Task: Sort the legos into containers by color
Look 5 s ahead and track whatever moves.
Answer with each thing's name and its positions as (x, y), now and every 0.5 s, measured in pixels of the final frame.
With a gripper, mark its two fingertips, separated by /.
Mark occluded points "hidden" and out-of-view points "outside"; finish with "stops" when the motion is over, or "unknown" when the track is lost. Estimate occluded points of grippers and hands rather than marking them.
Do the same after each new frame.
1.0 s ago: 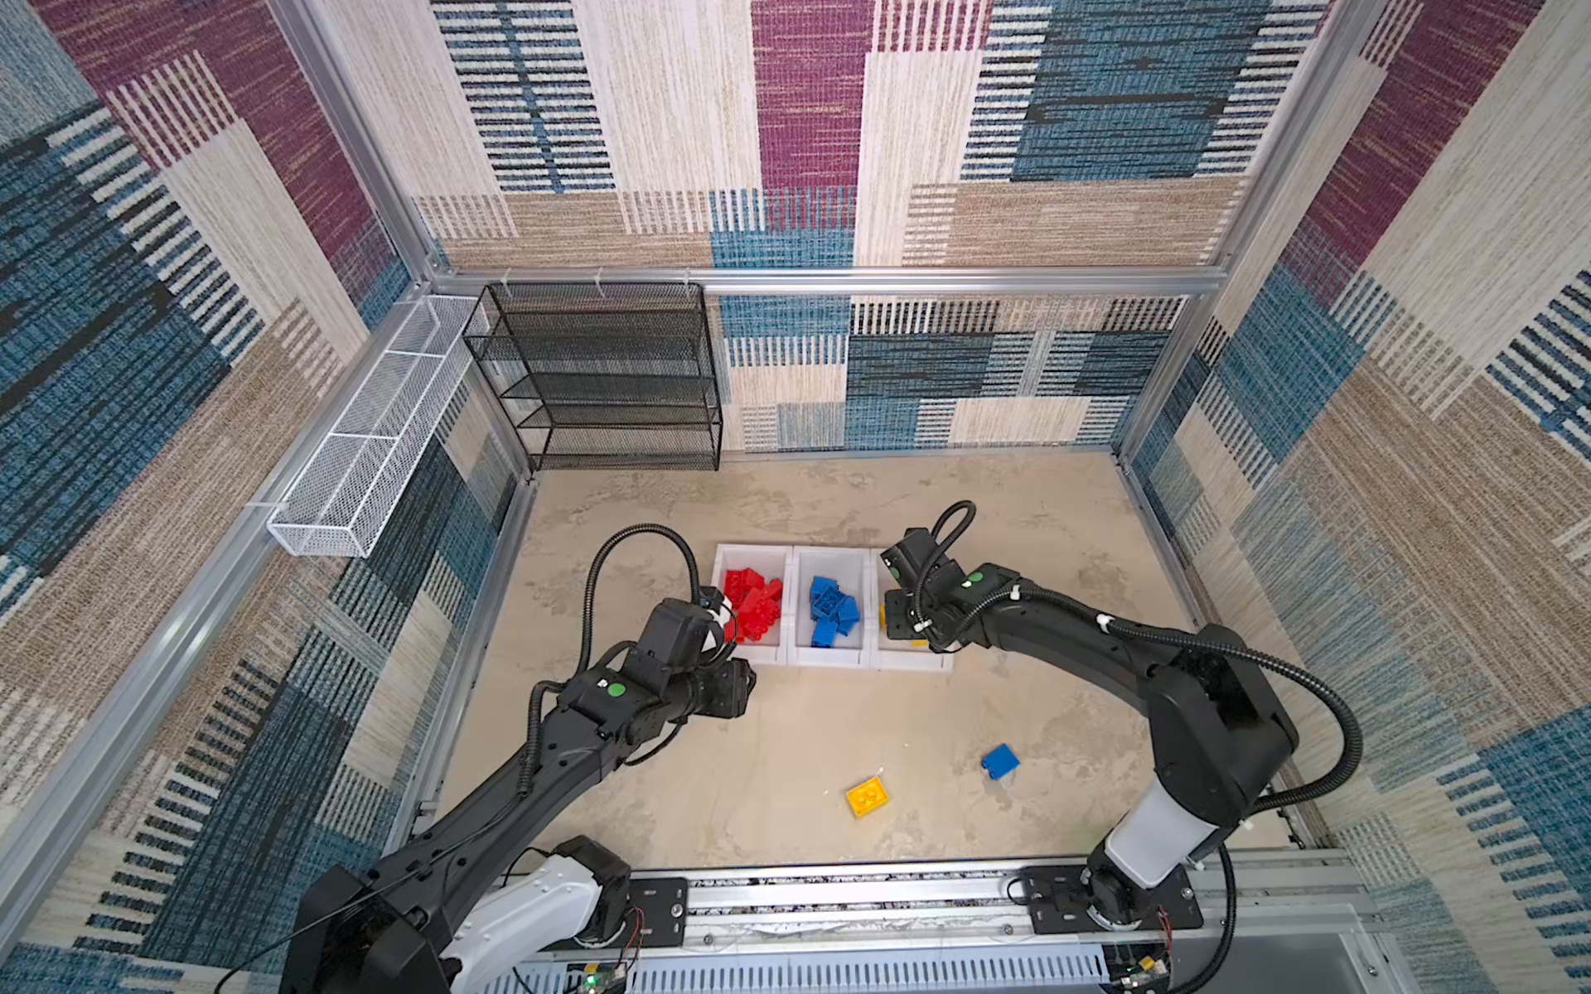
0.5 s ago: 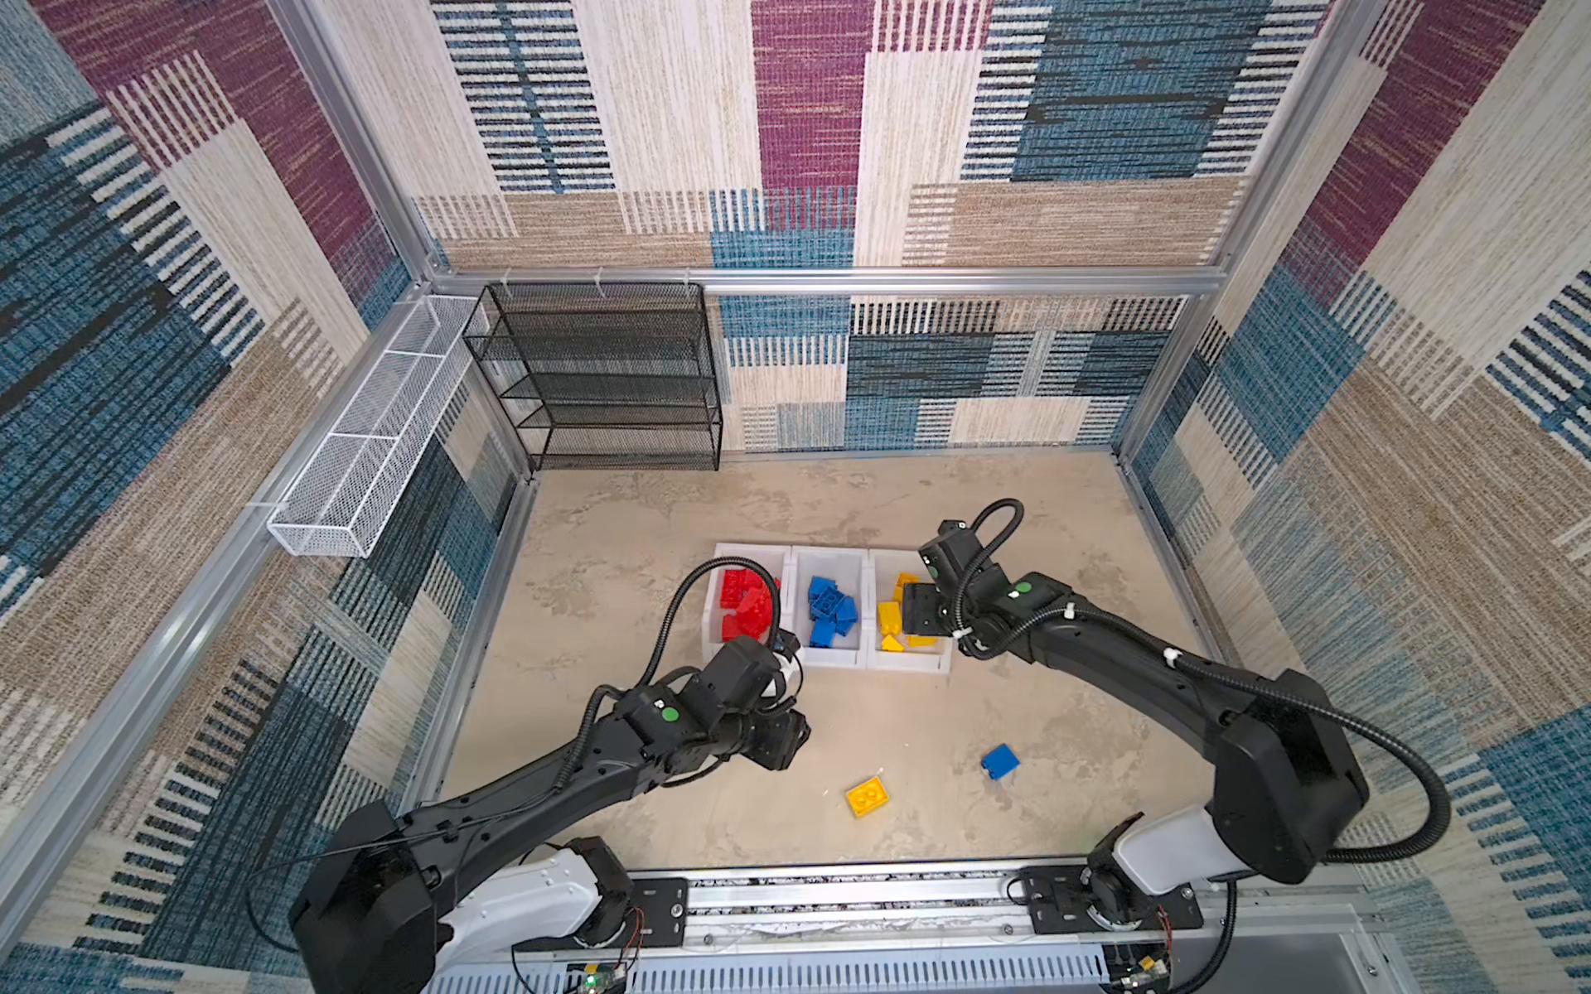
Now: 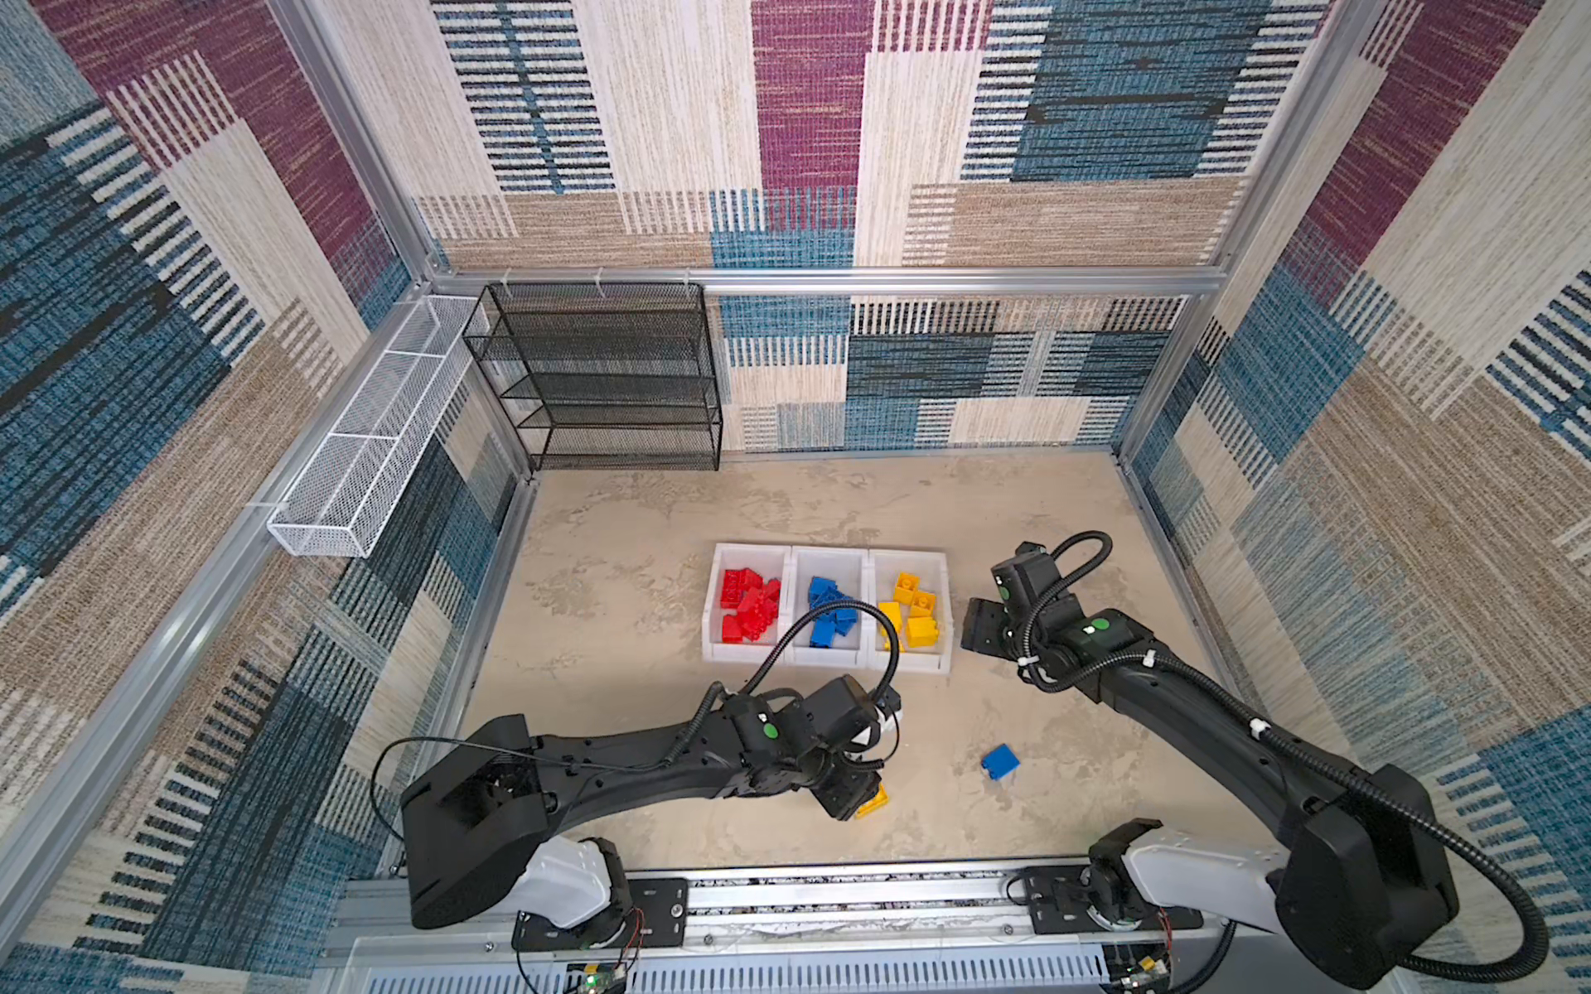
yellow lego brick: (865, 795) hidden hidden hidden (907, 616) stops
blue lego brick: (999, 760) (999, 760) (999, 760) (999, 760) (999, 760) (999, 760) (999, 760) (997, 765) (953, 676) hidden (820, 589)
robot's left gripper: (847, 761)/(874, 792) (870, 786)/(890, 819) (885, 758)/(897, 774) (916, 602)/(930, 613) (901, 587)/(929, 605) (842, 584)/(873, 600) (794, 611)/(826, 625) (770, 618)/(803, 631) (747, 622)/(781, 633) (715, 633)/(751, 641) (703, 640)/(740, 645)
robot's right gripper: (965, 622)/(1015, 633) (970, 630)/(1020, 643) (976, 632)/(1025, 646) (980, 642)/(1028, 657) (976, 669)/(1021, 682) (960, 714)/(1006, 727) (978, 741)/(1026, 763) (986, 753)/(1012, 767) (955, 687)/(975, 696) (838, 544)/(857, 545) (820, 537)/(857, 536)

